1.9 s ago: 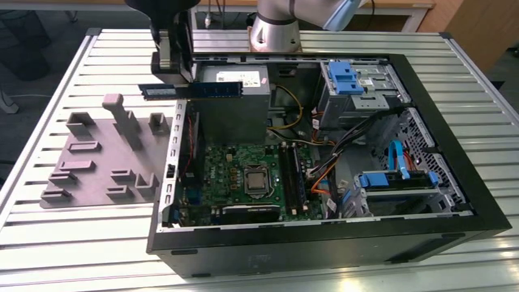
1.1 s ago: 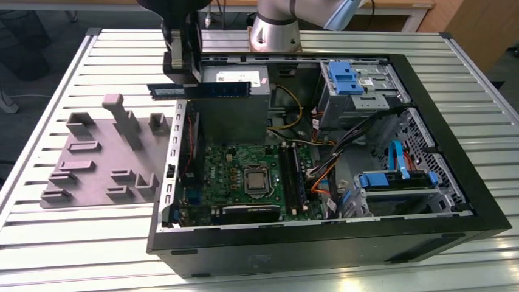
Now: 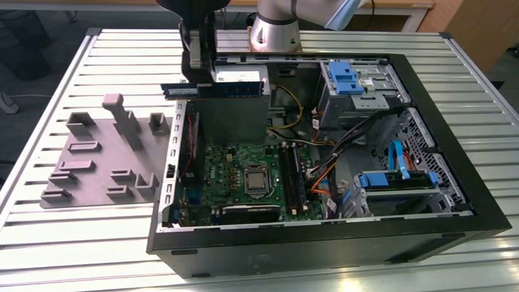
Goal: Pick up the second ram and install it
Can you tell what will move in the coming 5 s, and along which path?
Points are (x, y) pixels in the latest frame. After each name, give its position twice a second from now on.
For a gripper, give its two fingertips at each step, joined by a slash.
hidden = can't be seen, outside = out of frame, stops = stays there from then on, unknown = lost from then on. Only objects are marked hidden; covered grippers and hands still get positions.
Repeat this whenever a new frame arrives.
blue RAM stick: (212, 90) (218, 90) (224, 90) (230, 90) (237, 90) (243, 90) (250, 90) (256, 90) (262, 89) (270, 89) (277, 89)
gripper: (209, 100)/(209, 102) (215, 100)/(215, 102) (221, 100)/(221, 102) (227, 100)/(227, 102) (233, 100)/(233, 102) (239, 100)/(239, 102) (245, 100)/(245, 102) (250, 100)/(250, 102) (256, 100)/(256, 102) (263, 100)/(263, 102) (270, 99)/(270, 102)

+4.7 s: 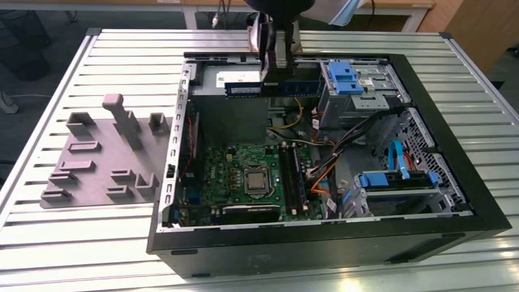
blue RAM stick: (273, 89) (279, 89) (284, 89) (290, 89) (293, 89) (295, 89) (296, 89) (297, 89) (299, 89) stops
gripper: (265, 100)/(266, 102) (274, 99)/(274, 102) (283, 99)/(283, 102) (284, 99)/(285, 102) (286, 99)/(286, 102) (287, 99)/(287, 101) (289, 99)/(289, 101) (290, 99)/(290, 101) stops

